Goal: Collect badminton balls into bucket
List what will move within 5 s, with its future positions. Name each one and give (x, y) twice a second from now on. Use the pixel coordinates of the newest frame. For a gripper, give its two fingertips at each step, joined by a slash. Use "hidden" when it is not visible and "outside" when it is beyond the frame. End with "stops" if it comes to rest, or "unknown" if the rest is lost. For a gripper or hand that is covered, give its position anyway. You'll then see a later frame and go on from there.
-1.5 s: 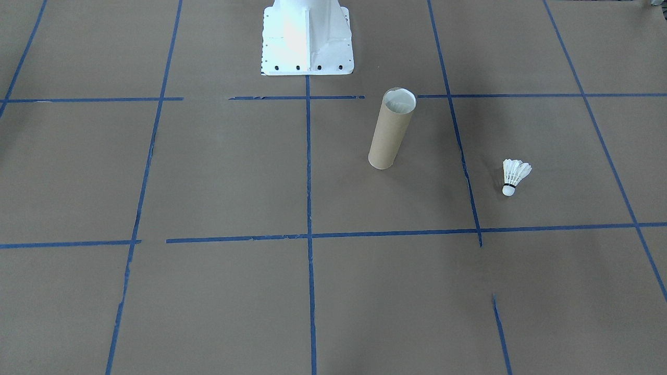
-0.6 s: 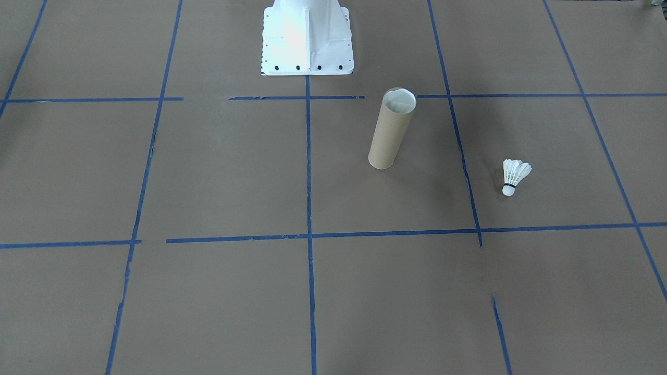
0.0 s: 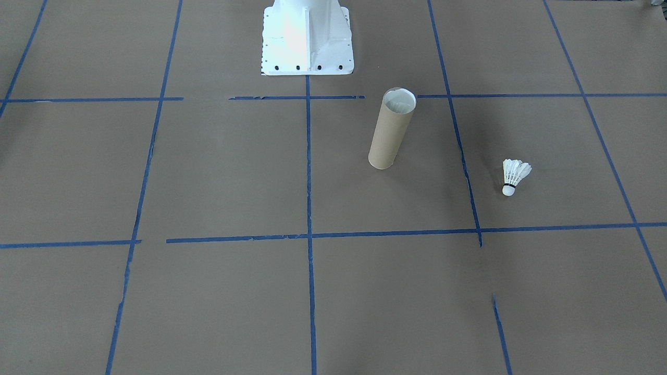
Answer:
white shuttlecock: (514, 175) (514, 175) (514, 175) (514, 175) (514, 175) (513, 174) (509, 169) (502, 161) (489, 146) (476, 130) (460, 107)
black robot gripper: outside outside outside (555, 167)/(561, 170) (534, 164)/(540, 169) (517, 162)/(523, 166) (512, 158)/(517, 161) (504, 151)/(508, 153) (488, 134)/(492, 136) (471, 118)/(475, 120) (452, 94)/(456, 96)

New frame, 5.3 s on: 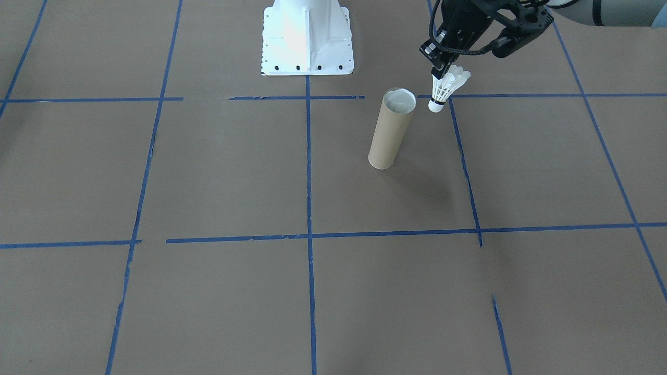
white shuttlecock: (447, 86) (433, 88) (420, 89) (407, 92) (399, 104) stops
black robot gripper: (437, 74)/(441, 76) (423, 77)/(427, 79) (410, 79)/(414, 81) (398, 83)/(402, 85) (393, 93)/(400, 95) (422, 106)/(427, 109) (440, 114)/(443, 118) outside outside outside outside

